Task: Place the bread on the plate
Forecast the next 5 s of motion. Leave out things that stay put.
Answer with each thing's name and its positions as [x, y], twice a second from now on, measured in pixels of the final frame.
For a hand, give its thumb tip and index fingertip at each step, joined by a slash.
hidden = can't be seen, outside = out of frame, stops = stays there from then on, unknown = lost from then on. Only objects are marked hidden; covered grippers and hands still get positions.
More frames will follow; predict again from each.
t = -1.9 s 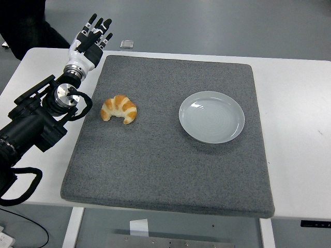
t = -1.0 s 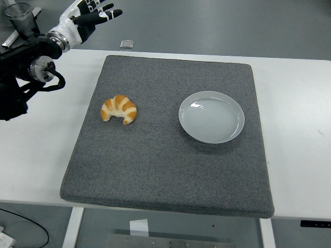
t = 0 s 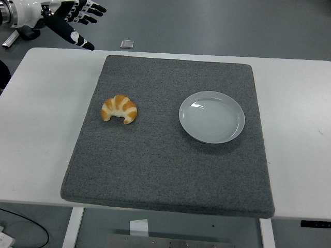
croissant: [119, 109] [119, 109] [119, 109] [119, 109] [119, 109] [119, 109] [119, 109] [119, 109] [120, 108] [121, 106] [123, 100]
left robot hand: [94, 49]/[106, 10] [93, 60]/[119, 23] [97, 85]/[126, 54] [107, 99]/[135, 71] [107, 107]/[135, 83] [113, 113]/[141, 89] [117, 122]/[144, 100] [120, 121]/[143, 103] [122, 120]/[142, 105] [124, 116]/[141, 105] [128, 109]/[141, 100]

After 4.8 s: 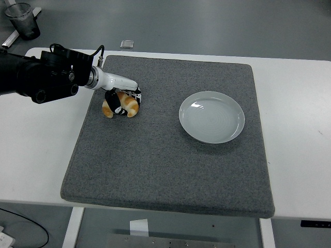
croissant: [121, 104] [125, 93] [132, 68] [143, 36] [170, 36] [197, 57] [213, 74] [214, 83] [207, 89] [201, 102] [197, 111]
left robot hand: [126, 114]/[140, 104] [131, 102]/[144, 94] [138, 77]/[151, 70] [150, 47]/[165, 38] [177, 47]/[193, 39] [204, 68]/[220, 60] [220, 84]/[236, 76] [220, 91]/[235, 83] [213, 98]/[228, 89] [207, 110]/[221, 102] [202, 118]/[216, 111]

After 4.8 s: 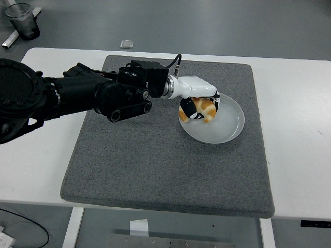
croissant: [198, 110] [195, 114] [195, 115] [195, 118] [195, 116] [196, 114] stops
left robot hand: [203, 117]/[217, 109] [201, 121]/[214, 114] [201, 122]/[215, 115] [200, 125]/[213, 117] [200, 122]/[214, 115] [203, 121]/[226, 104] [212, 115]/[244, 88] [229, 78]/[250, 48] [196, 5]/[183, 0] [143, 0]/[127, 0] [141, 0]/[123, 0]

